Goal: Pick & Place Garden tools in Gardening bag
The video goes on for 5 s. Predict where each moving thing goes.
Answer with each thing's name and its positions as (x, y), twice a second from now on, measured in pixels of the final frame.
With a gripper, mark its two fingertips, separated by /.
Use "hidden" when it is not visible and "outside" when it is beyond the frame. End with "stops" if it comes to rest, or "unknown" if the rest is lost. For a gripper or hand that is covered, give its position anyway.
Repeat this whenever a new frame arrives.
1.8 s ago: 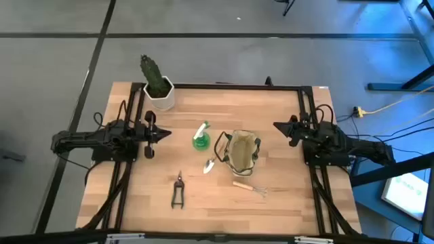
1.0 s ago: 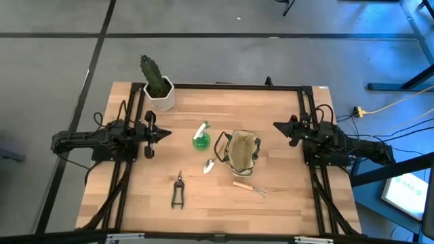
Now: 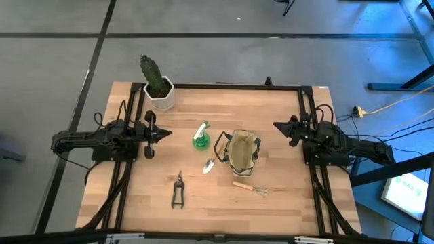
robot's left gripper: (171, 133)/(171, 133) (168, 122)/(168, 122) (143, 102)/(143, 102) (158, 110)/(157, 110) (157, 112)/(157, 112) (158, 120)/(158, 120) (154, 132)/(153, 132) (175, 150)/(174, 152) (181, 159)/(178, 167) (182, 167)/(179, 176) (181, 170)/(178, 179)
robot's right gripper: (274, 123)/(274, 123) (286, 106)/(286, 106) (296, 105)/(296, 105) (286, 132)/(284, 131) (270, 184)/(268, 183) (270, 213)/(272, 207) (264, 214)/(267, 203) (255, 205)/(259, 194) (256, 201)/(261, 188) (250, 196)/(255, 184) (249, 194)/(254, 182)

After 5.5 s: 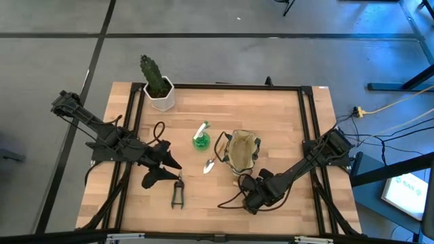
wooden-handled hand rake: (250, 188) (233, 177) (216, 166) (208, 152) (208, 135) (213, 137) (216, 149) (216, 157) (215, 156) (213, 154) (211, 153)
robot's left gripper: (182, 170)/(179, 179) (183, 167)/(180, 176) (187, 162)/(183, 172) (185, 163)/(179, 173) (181, 162)/(173, 171) (187, 159)/(182, 156) (206, 147)/(205, 141) (212, 161)/(209, 155) (213, 163)/(210, 158) (214, 162)/(211, 158) (214, 158)/(213, 157)
robot's right gripper: (250, 195)/(253, 189) (243, 213)/(244, 211) (216, 191)/(217, 189) (195, 141)/(196, 141) (194, 123)/(195, 120) (216, 125)/(216, 122) (220, 146)/(219, 144) (221, 152)/(220, 150) (219, 149)/(218, 148) stops

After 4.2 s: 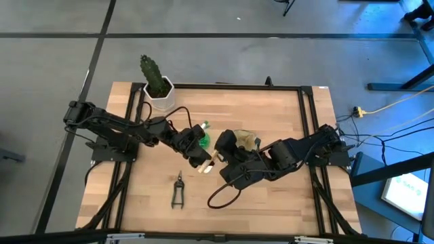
wooden-handled hand rake: (214, 155) (212, 154) (211, 153) (212, 142) (215, 130) (216, 127) (216, 130) (216, 134) (214, 132) (215, 128) (221, 130)
robot's left gripper: (213, 164)/(211, 158) (214, 161)/(212, 158) (213, 159)/(213, 158) (218, 144)/(217, 143) (220, 134)/(219, 133) (222, 132)/(222, 133) (222, 137)/(222, 140) (220, 137)/(219, 140) (219, 135)/(218, 138) (218, 132)/(218, 135) (231, 132)/(231, 135)
robot's right gripper: (217, 149)/(216, 148) (216, 149)/(214, 147) (215, 149)/(214, 147) (214, 140)/(218, 125) (225, 143)/(237, 125) (249, 163)/(255, 145) (231, 197)/(236, 181) (223, 190)/(229, 179) (227, 184)/(227, 183) (233, 185)/(233, 185) (262, 150)/(262, 150)

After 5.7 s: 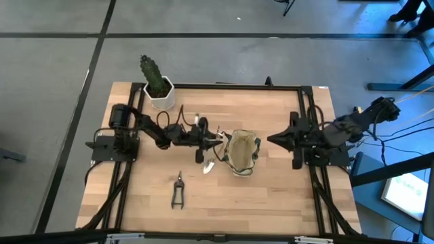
wooden-handled hand rake: (218, 141) (217, 142) (216, 143) (225, 147) (229, 150) (229, 152) stops
robot's left gripper: (223, 139)/(223, 142) (227, 140)/(227, 143) (222, 140)/(223, 143) (232, 146)/(233, 148) (233, 149)/(234, 152) (233, 148)/(234, 152) (234, 149)/(235, 154) (236, 150)/(237, 153) (238, 153)/(238, 155) (238, 153)/(239, 159) (235, 148)/(238, 158)

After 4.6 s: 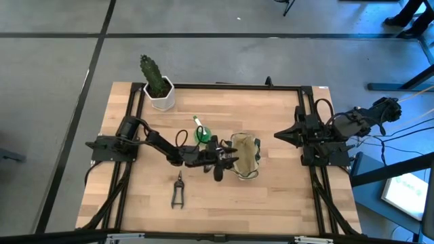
wooden-handled hand rake: (231, 156) (229, 155) (226, 155) (226, 155) (226, 155) (227, 155) (230, 156) (233, 158) (235, 160) (234, 164) (235, 166)
canvas gardening bag: (243, 157) (242, 156) (240, 155) (240, 155) (240, 155) (240, 156) (241, 157) (243, 159) (243, 161) (241, 163) (240, 166)
robot's left gripper: (237, 151)/(239, 158) (235, 148)/(238, 159) (228, 144)/(235, 154) (227, 140)/(236, 149) (225, 142)/(235, 150) (228, 142)/(237, 148) (240, 154)/(245, 164) (241, 150)/(246, 161) (238, 150)/(243, 159) (242, 158)/(245, 168) (240, 161)/(241, 170)

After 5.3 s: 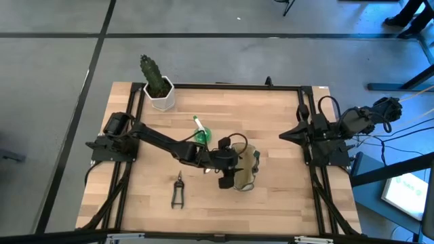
wooden-handled hand rake: (237, 166) (241, 160) (245, 154) (250, 148) (256, 143) (245, 162) (242, 170) (239, 171) (236, 172) stops
robot's left gripper: (243, 159)/(243, 169) (241, 158)/(242, 167) (250, 152)/(251, 157) (265, 146)/(265, 151) (271, 142)/(272, 145) (262, 146)/(264, 150) (255, 144)/(259, 148) (252, 144)/(261, 153) (236, 132)/(243, 141) (193, 143)/(201, 148) (189, 161)/(196, 167)
robot's right gripper: (279, 137)/(279, 137) (280, 136)/(280, 136) (280, 136)/(280, 136) (280, 136)/(280, 136) (283, 135)/(283, 135) (289, 128)/(289, 128) (289, 127)/(289, 127) (290, 128)/(290, 128) (292, 127)/(292, 127) (286, 129)/(286, 129) (276, 128)/(276, 128)

